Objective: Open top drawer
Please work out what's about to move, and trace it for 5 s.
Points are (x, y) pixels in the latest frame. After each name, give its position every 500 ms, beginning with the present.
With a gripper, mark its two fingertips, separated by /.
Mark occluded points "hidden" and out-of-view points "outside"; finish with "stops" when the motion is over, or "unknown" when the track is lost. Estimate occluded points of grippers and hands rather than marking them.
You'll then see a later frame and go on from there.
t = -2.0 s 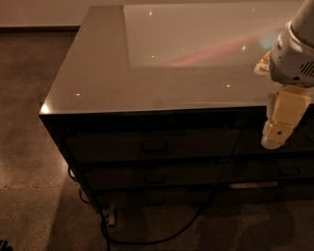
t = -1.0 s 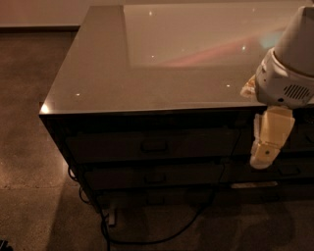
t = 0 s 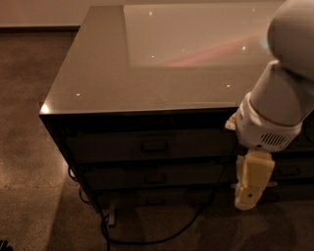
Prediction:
robot gripper: (244, 206)/(228, 125) (228, 207)/(218, 132) (217, 206)/(212, 136) (201, 206)/(200, 141) (189, 204)/(191, 144) (183, 198)/(186, 141) (181, 196)/(184, 139) (183, 194)/(186, 138) (182, 190)/(186, 135) (181, 188)/(187, 132) (181, 185)/(187, 129)

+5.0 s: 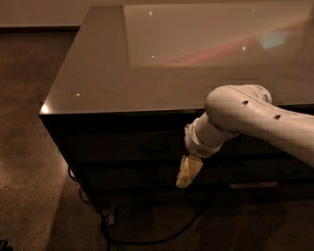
robot gripper: (181, 185)/(187, 129) (177, 185)/(187, 129) (172, 183)/(184, 127) (167, 181)/(179, 126) (162, 177)/(175, 125) (162, 177)/(175, 126) (161, 177)/(174, 126) (162, 175)/(175, 127) (161, 173)/(173, 128) (163, 167)/(171, 135) (165, 161)/(170, 142)

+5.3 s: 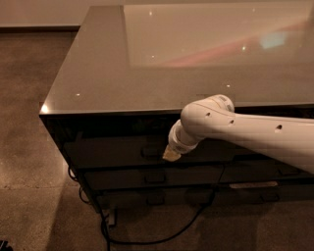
dark gray drawer: (153, 148) (153, 150) (153, 151) (153, 153) (154, 154) (154, 156) stops
green snack bag: (156, 121) (156, 124) (156, 126) (156, 128) (156, 129) (157, 131) stops
robot gripper: (166, 156)/(169, 147) (167, 156)/(169, 148) (167, 155)/(169, 149) (167, 158)/(169, 151) (167, 159)/(170, 151) (168, 163)/(171, 150) (171, 166)/(173, 147) (176, 175)/(178, 139) (184, 188)/(184, 130) (183, 188)/(183, 130) (181, 190)/(180, 133)

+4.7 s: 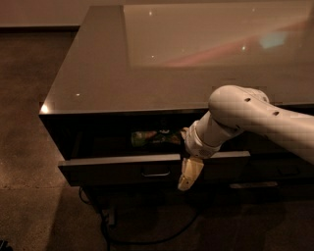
dark gray drawer: (154, 158) (154, 158) (154, 158) (154, 158) (155, 161) (155, 167) (156, 174) (155, 171) (155, 170) (155, 168) (155, 167)
green snack bag: (157, 133) (157, 133) (157, 133) (157, 133) (157, 137) (157, 143) (157, 150) (157, 147) (157, 146) (157, 144) (157, 142)
robot gripper: (183, 188)/(183, 130) (181, 191)/(180, 135) (181, 195)/(178, 141) (180, 197)/(176, 146) (179, 187)/(176, 156) (180, 182)/(177, 165) (182, 191)/(178, 173) (182, 188)/(178, 171) (182, 184)/(178, 169) (183, 183)/(179, 167) (184, 181)/(180, 165)

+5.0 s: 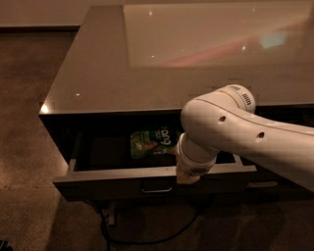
robot gripper: (184, 181)/(180, 165) (184, 187)/(179, 162) (187, 200)/(178, 150) (189, 206)/(180, 142) (189, 199)/(182, 146) (188, 181)/(184, 157) (186, 170)/(184, 164) (185, 169)/(183, 163) (185, 166)/(184, 161) (186, 163)/(185, 158) (187, 161)/(186, 156)

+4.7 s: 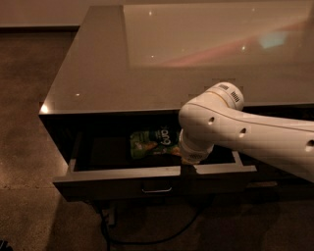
dark gray drawer: (155, 167) (155, 167) (155, 167) (155, 167) (155, 169) (155, 170) (156, 171) (156, 171) (156, 171) (156, 172) (156, 178)
green snack bag: (157, 142) (157, 142) (157, 142) (157, 143) (157, 145) (157, 146) (157, 147) (157, 147) (157, 147) (157, 148) (157, 155)
robot gripper: (187, 162)/(185, 157) (187, 161)/(186, 156) (186, 161)/(185, 156) (186, 163)/(185, 158) (186, 165)/(185, 160) (187, 166)/(186, 161) (188, 168)/(186, 163) (184, 167)/(183, 163) (184, 170)/(183, 165) (186, 173)/(185, 168) (184, 180)/(183, 175)

